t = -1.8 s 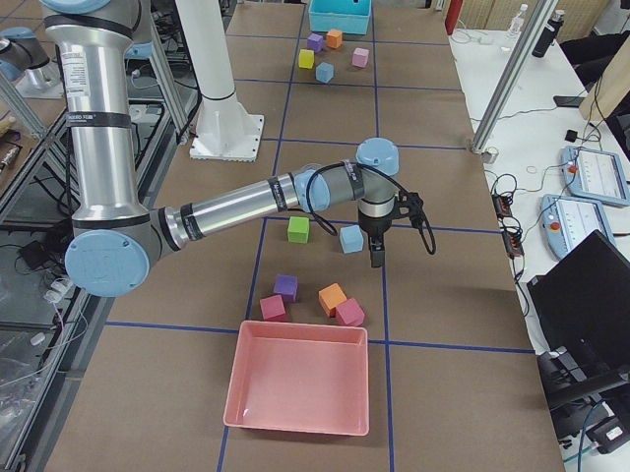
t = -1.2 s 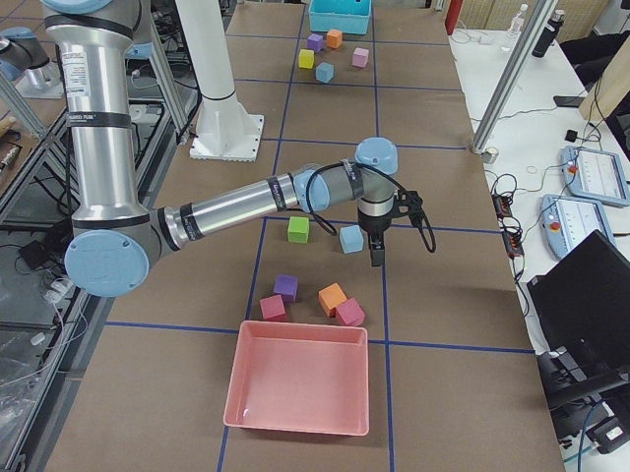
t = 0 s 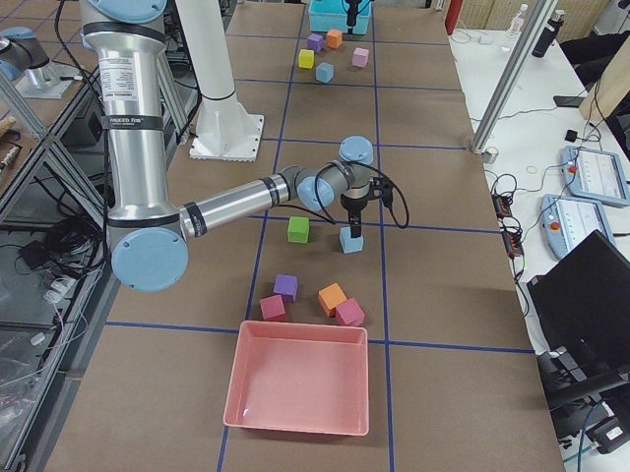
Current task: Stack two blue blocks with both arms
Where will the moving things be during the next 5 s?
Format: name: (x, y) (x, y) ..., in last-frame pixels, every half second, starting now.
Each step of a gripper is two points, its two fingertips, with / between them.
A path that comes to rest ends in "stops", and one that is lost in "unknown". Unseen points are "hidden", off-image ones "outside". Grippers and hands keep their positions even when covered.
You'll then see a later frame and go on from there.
light blue block: (351, 239) (351, 239) (351, 239) (351, 239) (351, 239) (351, 239) (351, 239) (351, 239) (351, 239) (353, 230) (354, 211)
robot's left gripper: (352, 25)/(348, 33) (341, 37)/(337, 45) (338, 41)/(334, 49) (337, 41)/(333, 49) (334, 44)/(331, 52) (333, 46)/(329, 54) (331, 49)/(327, 58) (330, 53)/(325, 62) (330, 53)/(323, 63) stops
robot's right gripper: (352, 212)/(354, 236) (356, 219)/(360, 243) (357, 217)/(362, 239) (356, 217)/(361, 239) (354, 219)/(359, 241) (351, 224)/(358, 245) (350, 226)/(357, 247) (349, 229)/(355, 249) (349, 232)/(354, 247) (352, 223)/(356, 237) (356, 206)/(360, 219)

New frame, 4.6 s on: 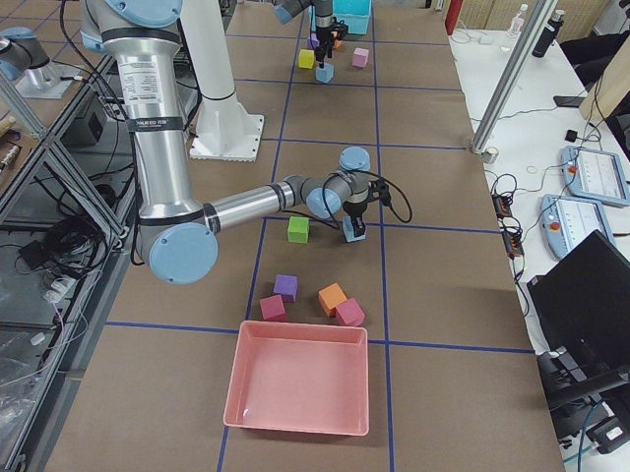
light blue block: (353, 229) (354, 208) (354, 187) (351, 170) (347, 156) (344, 150) (342, 147) (344, 141) (345, 136) (350, 136) (354, 136)
light blue block: (324, 73) (324, 73) (324, 73) (324, 73) (325, 73) (325, 73) (326, 73) hidden hidden hidden (343, 74)
robot's left gripper: (328, 57)/(321, 66) (330, 58)/(321, 67) (331, 59)/(321, 68) (333, 61)/(323, 70) (332, 63)/(324, 72) (331, 65)/(325, 73) (330, 67)/(325, 74) (327, 69)/(323, 75) (336, 68)/(333, 74) (343, 69)/(340, 75) (344, 70)/(342, 76)
robot's right gripper: (352, 221)/(357, 235) (356, 201)/(361, 214) (356, 178)/(359, 190) (350, 162)/(351, 175) (346, 148)/(347, 160) (345, 143)/(344, 155) (342, 142)/(341, 153) (342, 136)/(341, 147) (346, 131)/(345, 141) (351, 132)/(352, 142) (354, 130)/(354, 141)

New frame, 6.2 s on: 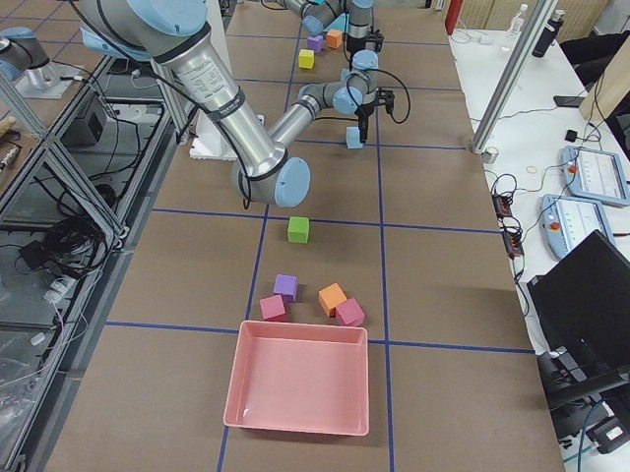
light blue block: (350, 79) (353, 83) hidden hidden (356, 123) (356, 123) (356, 123) (356, 123) hidden hidden (356, 123)
robot's left gripper: (351, 75)/(350, 82) (359, 84)/(359, 91) (365, 96)/(365, 104) (362, 110)/(363, 118) (360, 115)/(361, 123) (359, 117)/(359, 125) (359, 116)/(360, 125) (361, 113)/(362, 125) (370, 101)/(370, 113) (387, 58)/(383, 69) (399, 12)/(391, 22)
robot's right gripper: (362, 124)/(362, 141) (373, 133)/(375, 151) (377, 138)/(380, 156) (377, 140)/(380, 158) (377, 141)/(380, 159) (377, 141)/(380, 159) (377, 142)/(380, 160) (376, 142)/(379, 160) (377, 145)/(382, 163) (397, 162)/(405, 181) (400, 182)/(407, 205)

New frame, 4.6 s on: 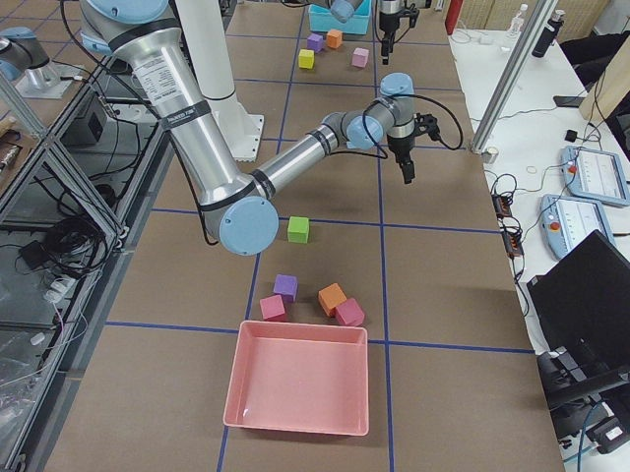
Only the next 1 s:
robot's left gripper: (389, 50)/(385, 61) (399, 7)/(392, 17) outside
robot's right gripper: (400, 163)/(408, 182) (398, 188)/(404, 212) (372, 233)/(370, 263)

